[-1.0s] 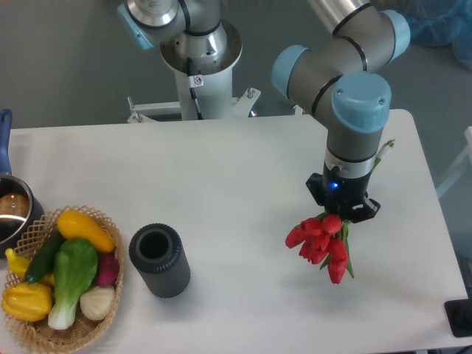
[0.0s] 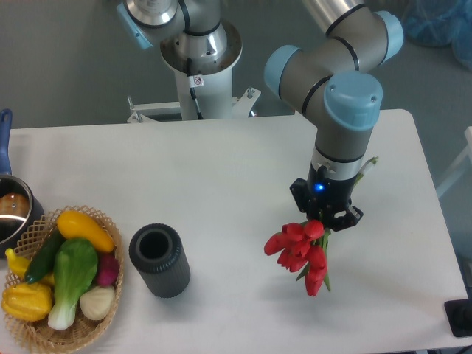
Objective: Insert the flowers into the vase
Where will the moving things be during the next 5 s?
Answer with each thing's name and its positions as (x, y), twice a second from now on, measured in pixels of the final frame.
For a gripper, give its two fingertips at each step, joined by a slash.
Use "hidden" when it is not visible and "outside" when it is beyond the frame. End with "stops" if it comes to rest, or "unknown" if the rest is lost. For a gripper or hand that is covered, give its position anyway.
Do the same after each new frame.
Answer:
red tulip bouquet: (313, 237) (289, 254) (268, 262) (237, 259) (209, 242) (189, 219) (171, 201) (154, 188) (141, 191) (128, 193) (129, 204)
gripper: (317, 233)/(311, 230) (301, 256)/(294, 252) (274, 261)/(267, 256) (247, 258)/(237, 250) (221, 246)/(210, 235) (199, 226)/(187, 212) (185, 208)/(174, 193) (163, 203)/(152, 187) (144, 204)/(133, 186) (139, 211)/(129, 193) (143, 220)/(133, 203)

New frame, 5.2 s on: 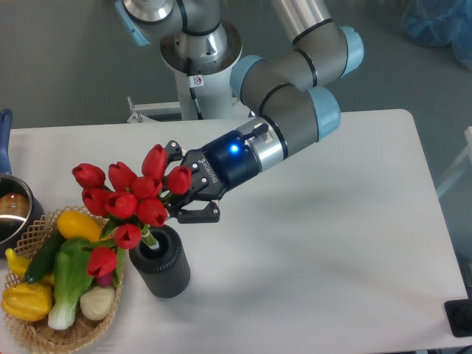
red tulip bouquet: (130, 209) (131, 220) (133, 230) (136, 238) (138, 240) (139, 242) (139, 243) (139, 243) (139, 243) (139, 243) (148, 234)
dark grey ribbed vase: (160, 261) (160, 261) (160, 261) (160, 261) (160, 261) (160, 261) (160, 261) (160, 261) (160, 261) (160, 261) (167, 252)
gripper: (143, 222)/(133, 204) (139, 233)/(129, 215) (142, 240)/(132, 222) (153, 245)/(142, 227) (153, 246)/(142, 227) (154, 247)/(142, 226) (164, 254)/(146, 224) (177, 257)/(151, 216) (213, 254)/(183, 216) (262, 249)/(226, 214) (311, 245)/(270, 216)

